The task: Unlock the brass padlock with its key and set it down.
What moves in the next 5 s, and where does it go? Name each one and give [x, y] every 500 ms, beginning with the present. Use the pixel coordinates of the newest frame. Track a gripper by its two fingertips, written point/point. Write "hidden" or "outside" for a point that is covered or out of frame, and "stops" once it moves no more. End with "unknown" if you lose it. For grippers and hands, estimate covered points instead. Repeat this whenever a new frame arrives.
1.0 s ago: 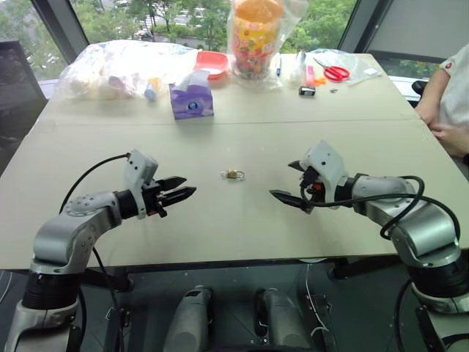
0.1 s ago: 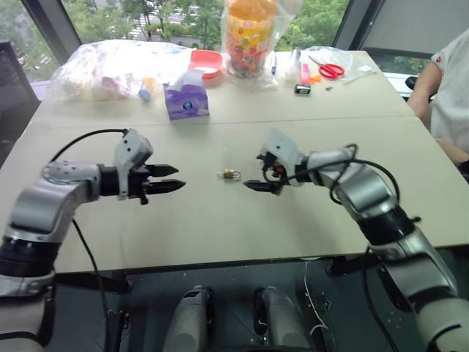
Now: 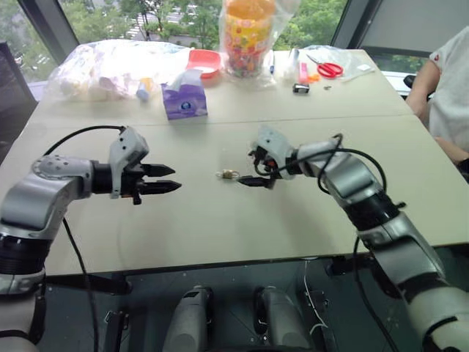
brass padlock: [230, 175] [230, 175] [230, 177] [230, 146] [226, 130] [224, 128] [227, 133] [225, 139] [224, 137] hidden [224, 138]
small silver key: [219, 175] [219, 175] [218, 177] [218, 144] [213, 128] [211, 126] [216, 132] [213, 138] [212, 135] hidden hidden
left gripper: [182, 185]/[176, 172] [188, 185]/[180, 172] [184, 181]/[176, 169] [201, 145]/[193, 138] [209, 126]/[203, 121] [215, 129]/[210, 124] [219, 132]/[217, 130] [216, 139]/[215, 136] [217, 139]/[213, 132] [225, 137]/[223, 131] [223, 138]/[222, 134]
right gripper: [237, 180]/[248, 154] [218, 190]/[228, 164] [220, 181]/[224, 172] [221, 149]/[223, 140] [216, 135]/[218, 122] [215, 133]/[216, 120] [218, 138]/[220, 124] [215, 144]/[217, 131] [214, 143]/[214, 129] [213, 144]/[215, 127] [215, 146]/[223, 119]

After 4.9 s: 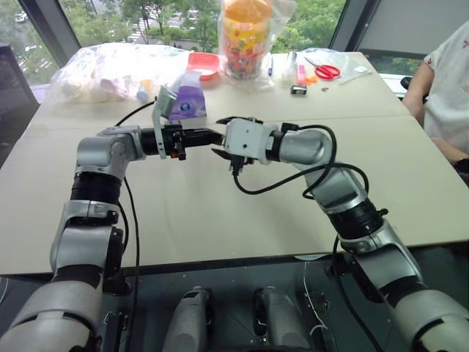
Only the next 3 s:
brass padlock: [224, 139] [221, 135] [221, 135] [216, 136] [218, 139] [229, 143] [245, 166]
left gripper: [224, 139]/[222, 135] [220, 135]/[220, 129] [221, 134]/[220, 128] [215, 134]/[214, 129] [219, 135]/[218, 130] [229, 139]/[228, 134] [254, 157]/[251, 154]
right gripper: [211, 149]/[215, 122] [231, 133]/[252, 104] [230, 131]/[254, 102] [229, 125]/[255, 93] [224, 139]/[246, 109] [251, 155]/[271, 126] [267, 182]/[284, 151]

